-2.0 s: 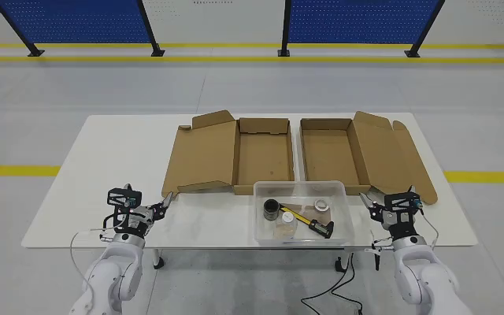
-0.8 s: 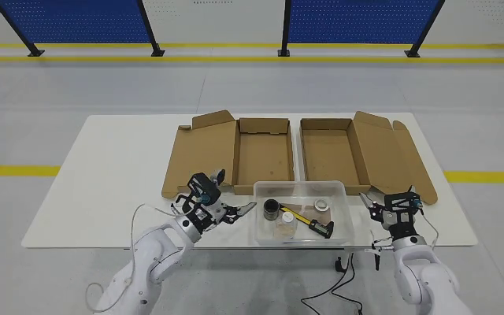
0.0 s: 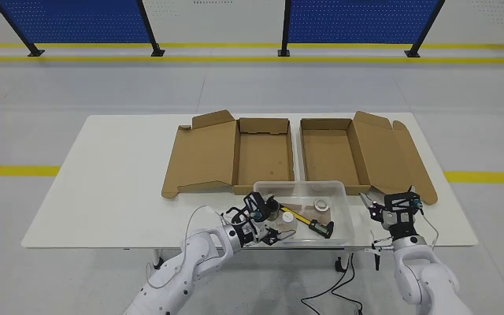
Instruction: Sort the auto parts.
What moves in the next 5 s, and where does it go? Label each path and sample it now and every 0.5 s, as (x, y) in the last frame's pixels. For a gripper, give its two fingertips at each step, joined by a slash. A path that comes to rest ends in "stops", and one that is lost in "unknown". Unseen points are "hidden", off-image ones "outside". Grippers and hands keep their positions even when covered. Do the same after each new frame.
clear plastic bottle with white cap: (286, 225) (285, 224) (288, 214) (291, 205) (295, 207) (295, 146) (269, 143) (252, 150) (245, 155) stops
robot's left gripper: (271, 194)/(295, 235) (287, 203)/(297, 220) (287, 195)/(293, 205) (294, 177)/(302, 188) (300, 178)/(308, 190) (300, 118)/(309, 127) (274, 118)/(282, 124) (261, 125)/(268, 131) (245, 116)/(277, 138) (253, 102)/(292, 127) (274, 137)/(297, 177)

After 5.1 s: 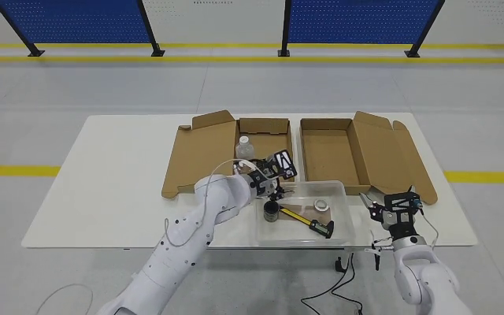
robot's left gripper: (275, 153)/(293, 196) (275, 182)/(286, 228) (279, 188)/(292, 234) (280, 180)/(295, 213) (271, 189)/(283, 212) (268, 191)/(278, 208) (268, 192)/(276, 207) (268, 196)/(276, 211) (263, 197)/(269, 211) (265, 203)/(270, 213) (267, 209)/(268, 210)

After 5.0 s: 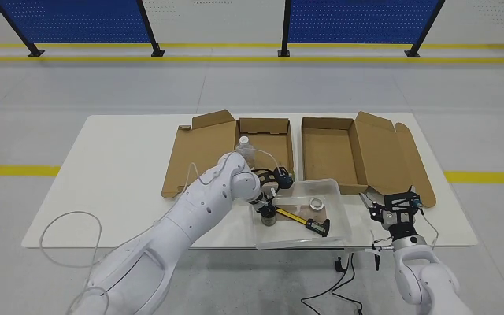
dark metal cylinder: (268, 215) (276, 206) (287, 206) (283, 210) (264, 183) (252, 173) (248, 171) (246, 174) (246, 175) stops
robot's left gripper: (267, 209)/(268, 210) (276, 202)/(276, 204) (283, 199)/(283, 200) (280, 202)/(280, 204) (259, 177)/(260, 178) (247, 167)/(248, 168) (244, 166)/(245, 167) (242, 169)/(243, 170) (242, 170)/(243, 171) (242, 172)/(243, 173) (241, 171)/(245, 175)

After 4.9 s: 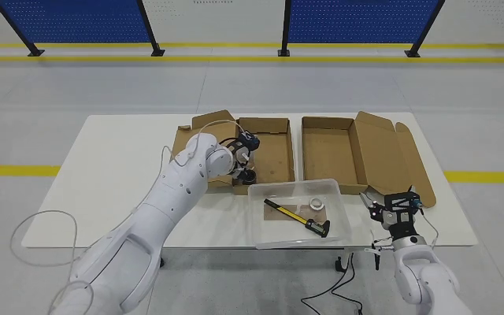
robot's left gripper: (241, 171)/(245, 175) (243, 163)/(255, 175) (241, 153)/(269, 184) (213, 155)/(253, 183) (180, 157)/(226, 178) stops
robot's right gripper: (360, 192)/(411, 186) (360, 192)/(411, 186) (360, 192)/(411, 186) (360, 192)/(411, 186) (360, 192)/(411, 186) (340, 182)/(394, 160) (303, 211)/(342, 175) (296, 219)/(330, 182) (302, 215)/(334, 176) (304, 235)/(333, 201) (305, 234)/(325, 211)

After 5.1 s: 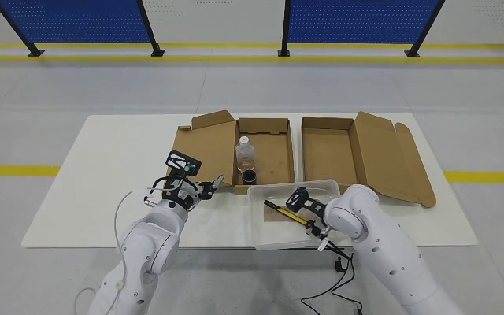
yellow and black caliper: (298, 219) (299, 219) (299, 220) (297, 212) (301, 195) (321, 165) (324, 157) (348, 134) (355, 137) (350, 150) (341, 159)
robot's right gripper: (306, 234)/(324, 212) (308, 232)/(319, 217) (308, 231)/(316, 220) (306, 225)/(313, 216) (309, 211)/(318, 203) (319, 188)/(330, 183) (320, 179)/(331, 176) (342, 156)/(354, 155) (352, 149)/(363, 151) (342, 166)/(353, 167) (335, 164)/(365, 168)

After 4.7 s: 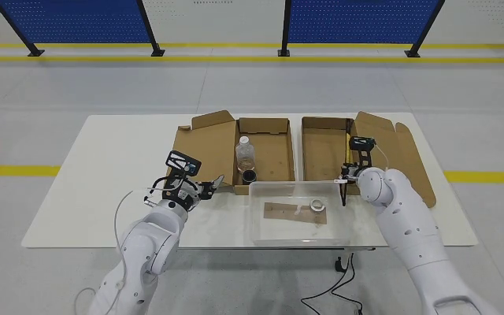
yellow and black caliper: (347, 154) (337, 163) stops
robot's right gripper: (343, 167)/(354, 168) (329, 159)/(368, 161) (313, 178)/(356, 155) (326, 196)/(361, 169) (317, 201)/(341, 169) (317, 202)/(340, 171) (317, 205)/(339, 174) (315, 207)/(335, 175) (312, 209)/(332, 176) (301, 202)/(336, 173) (312, 199)/(323, 190)

